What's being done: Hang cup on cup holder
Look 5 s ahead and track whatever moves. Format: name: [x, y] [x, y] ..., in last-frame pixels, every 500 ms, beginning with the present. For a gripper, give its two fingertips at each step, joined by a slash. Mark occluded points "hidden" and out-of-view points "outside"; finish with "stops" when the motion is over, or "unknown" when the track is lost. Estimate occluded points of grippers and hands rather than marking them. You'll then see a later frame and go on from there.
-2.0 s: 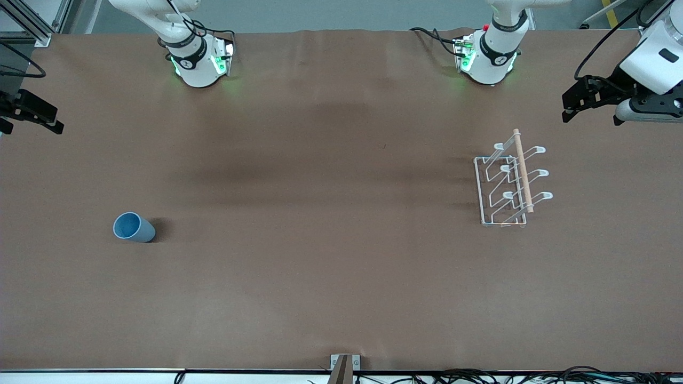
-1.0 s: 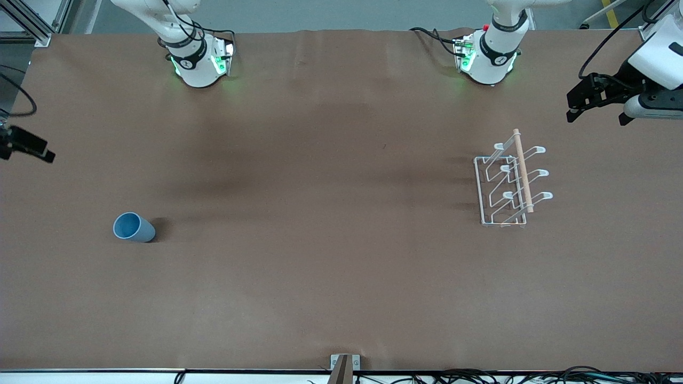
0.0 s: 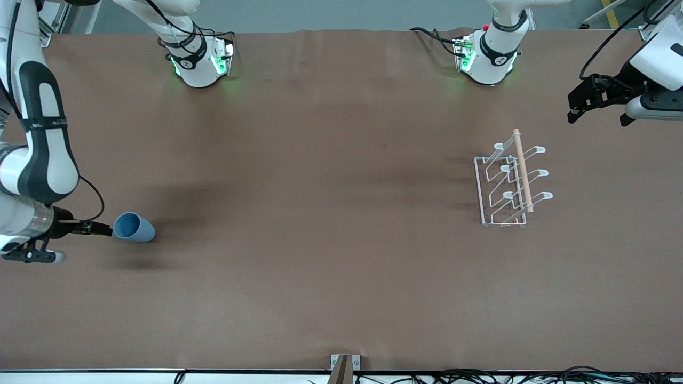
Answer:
blue cup: [133, 227] [134, 227] [136, 226] [141, 222] [201, 197] [261, 172] [310, 152] [316, 150] [314, 139] stops
robot's left gripper: [571, 120]/[619, 123] [571, 120]/[619, 123] [571, 120]/[619, 123] [571, 121]/[619, 123] [570, 121]/[619, 124] [523, 116]/[570, 124] [437, 86]/[478, 104] [385, 67]/[421, 93] [351, 85]/[378, 116] [325, 99]/[348, 131] [322, 108]/[342, 141]
robot's right gripper: [79, 230]/[108, 232] [98, 229]/[124, 231] [121, 230]/[128, 230] [130, 222]/[131, 222] [189, 195]/[190, 195] [264, 171]/[265, 171] [310, 156]/[311, 156] [316, 155]/[316, 155] [315, 144]/[315, 143] stops

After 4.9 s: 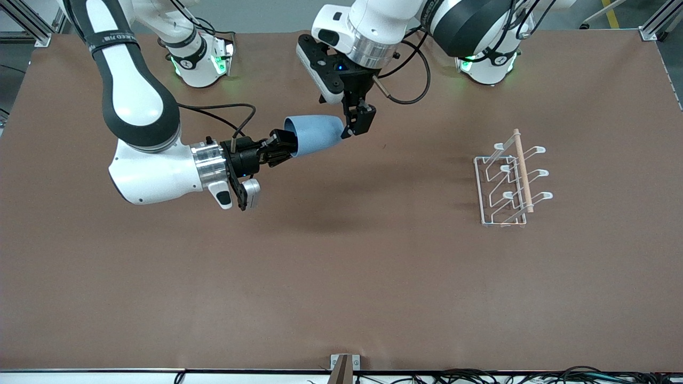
blue cup: [314, 135] [314, 135] [314, 135] [314, 135] [345, 149] [418, 170] [489, 188] [536, 195] [538, 194] [532, 193] [527, 195]
robot's left gripper: [323, 104]/[343, 136] [314, 120]/[333, 152] [310, 127]/[327, 156] [312, 131]/[325, 155] [347, 140]/[360, 163] [418, 154]/[433, 174] [521, 181]/[535, 206] [554, 185]/[564, 210] [556, 183]/[559, 209] [549, 183]/[550, 208] [544, 184]/[543, 209]
robot's right gripper: [314, 140]/[314, 139] [314, 140]/[314, 139] [314, 140]/[314, 139] [311, 143]/[315, 137] [298, 153]/[307, 137] [243, 181]/[256, 170] [148, 191]/[175, 179] [58, 183]/[104, 171] [34, 177]/[85, 164] [29, 144]/[79, 143] [39, 118]/[85, 123]

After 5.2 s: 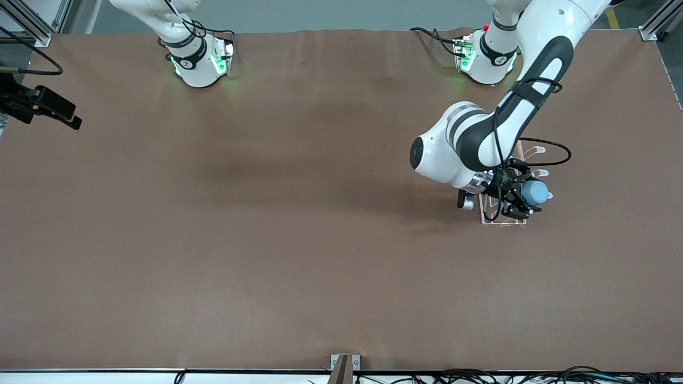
blue cup: [525, 196] [515, 194] [514, 194] [496, 200] stops
robot's left gripper: [542, 185]/[541, 210] [532, 182]/[533, 206] [530, 181]/[533, 205] [527, 180]/[536, 208] [514, 185]/[537, 210] [489, 186]/[519, 206] [495, 176]/[538, 187] [528, 164]/[580, 171] [534, 143]/[588, 148] [571, 124]/[624, 124] [570, 115]/[618, 113]
robot's right gripper: [33, 119]/[78, 125] [27, 126]/[71, 131] [17, 129]/[61, 133] [13, 130]/[59, 134] [15, 130]/[60, 134] [25, 137]/[69, 140] stops

